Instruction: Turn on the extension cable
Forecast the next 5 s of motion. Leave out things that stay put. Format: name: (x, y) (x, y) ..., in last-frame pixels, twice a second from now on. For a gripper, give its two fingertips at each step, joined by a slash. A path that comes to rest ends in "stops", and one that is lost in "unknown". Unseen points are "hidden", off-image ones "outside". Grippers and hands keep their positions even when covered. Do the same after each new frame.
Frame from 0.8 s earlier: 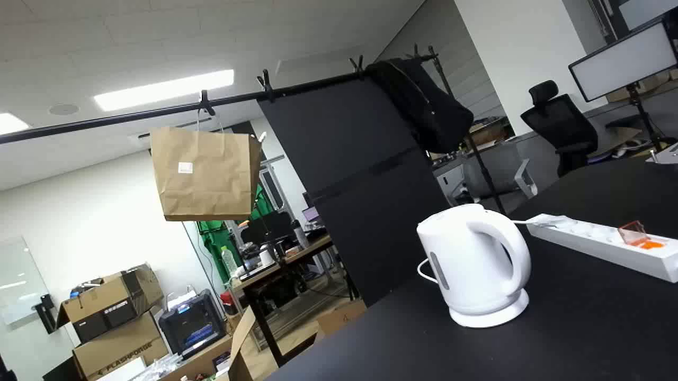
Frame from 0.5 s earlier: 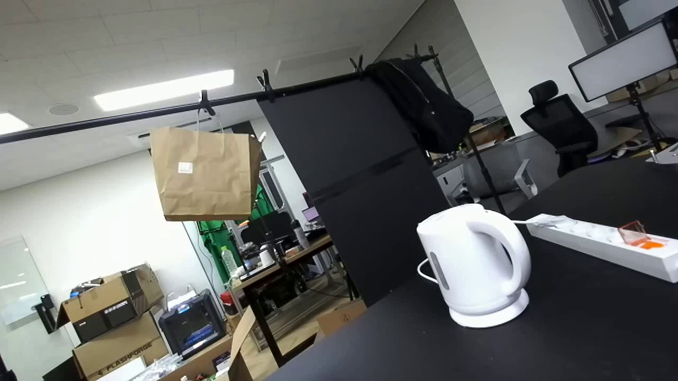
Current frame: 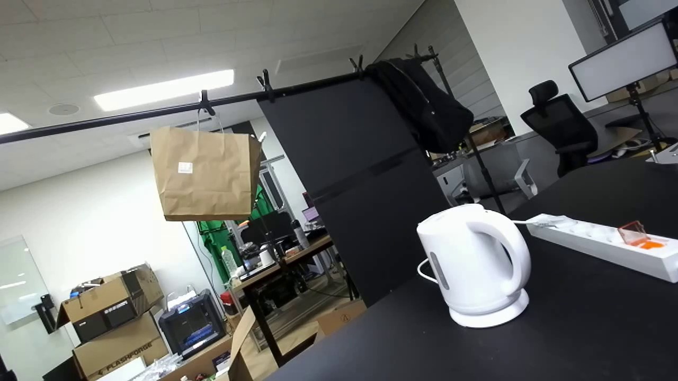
black robot gripper: outside outside outside (612, 107)/(617, 105) (620, 125)/(626, 122) (626, 136)/(632, 133) (632, 160)/(638, 157) (649, 189)/(654, 186) (656, 213)/(660, 209) (655, 228)/(659, 225) (654, 234)/(658, 232)

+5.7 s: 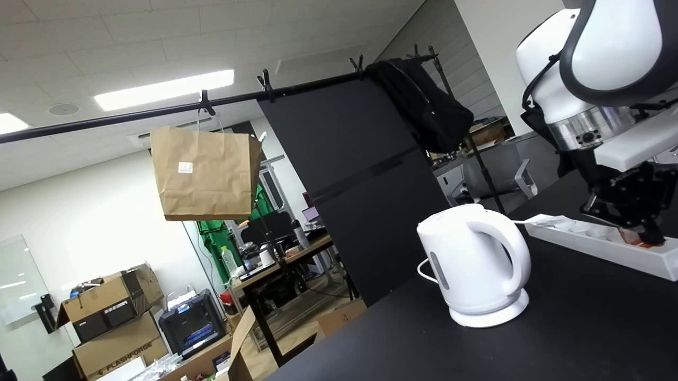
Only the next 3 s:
black robot gripper: (651, 244)/(657, 242) (654, 241)/(658, 238) (654, 239)/(658, 237) (611, 219)/(616, 217) (592, 185)/(596, 183) (605, 185)/(620, 174) (604, 184)/(637, 158)

